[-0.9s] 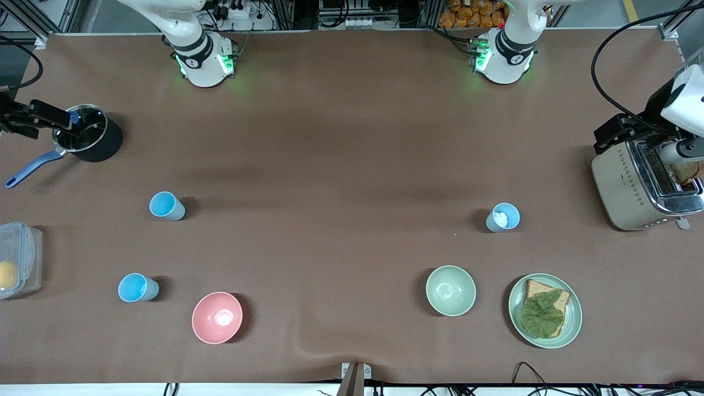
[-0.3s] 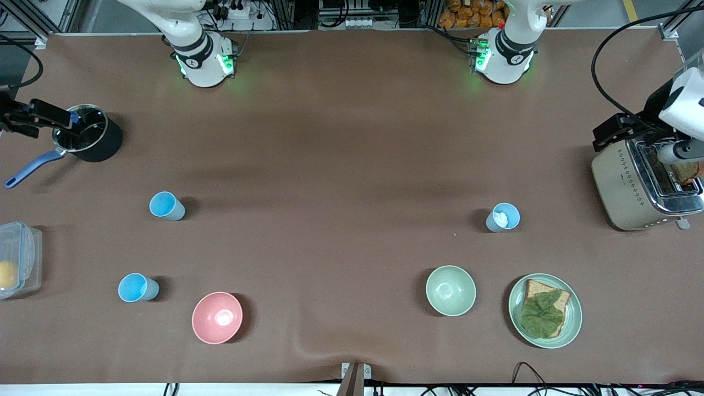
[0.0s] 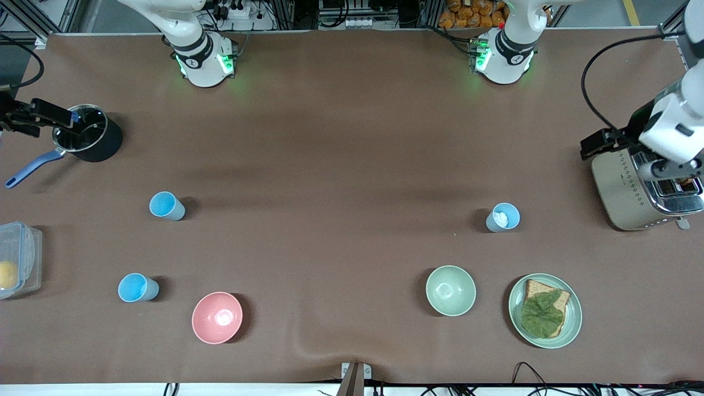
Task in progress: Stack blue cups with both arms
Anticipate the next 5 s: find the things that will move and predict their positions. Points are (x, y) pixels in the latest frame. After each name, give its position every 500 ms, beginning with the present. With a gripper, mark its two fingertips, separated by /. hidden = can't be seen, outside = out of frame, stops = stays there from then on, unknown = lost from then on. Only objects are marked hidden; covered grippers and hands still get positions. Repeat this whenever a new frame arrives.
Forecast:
blue cup with white contents: (503, 217) (503, 217) (503, 217) (503, 217) (502, 217) (469, 212) (402, 192) (359, 173) (351, 171) stops
robot's left gripper: (583, 158)/(627, 153) (545, 196)/(580, 191) (523, 203)/(554, 199) (512, 211)/(537, 208) (507, 216)/(521, 214) (494, 217)/(495, 217) (405, 189)/(406, 189) (367, 171)/(368, 171) (357, 171)/(371, 169) (378, 188)/(408, 178) (469, 209)/(504, 197)
robot's right gripper: (41, 134)/(80, 131) (44, 134)/(82, 131) (57, 148)/(93, 145) (115, 173)/(145, 174) (143, 182)/(171, 187) (150, 189)/(176, 196) (176, 200)/(207, 196) (165, 203)/(196, 194) (166, 206)/(196, 195) (166, 207)/(182, 200) (173, 204)/(174, 203)

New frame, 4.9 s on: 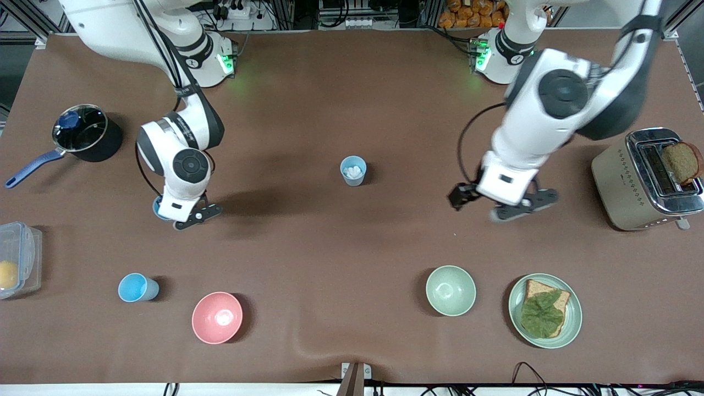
empty blue cup: (169, 206) hidden hidden hidden (322, 147) (346, 162) (350, 166) stops
robot's left gripper: (454, 207)/(489, 196) (542, 204)/(582, 196) (570, 179)/(615, 175) (590, 167)/(638, 162) (594, 167)/(642, 162) (591, 168)/(638, 163) (603, 174)/(648, 167) (606, 176)/(652, 169) (603, 176)/(648, 169) (596, 175)/(642, 169) (597, 173)/(644, 168)
robot's right gripper: (178, 204)/(179, 203) (202, 193)/(203, 192) (233, 173)/(234, 173) (296, 148)/(297, 149) (332, 145)/(333, 146) (352, 158)/(353, 159) (357, 160)/(357, 160) (358, 160)/(358, 160) (357, 160)/(359, 161) (342, 160)/(364, 173) (265, 164)/(298, 176)

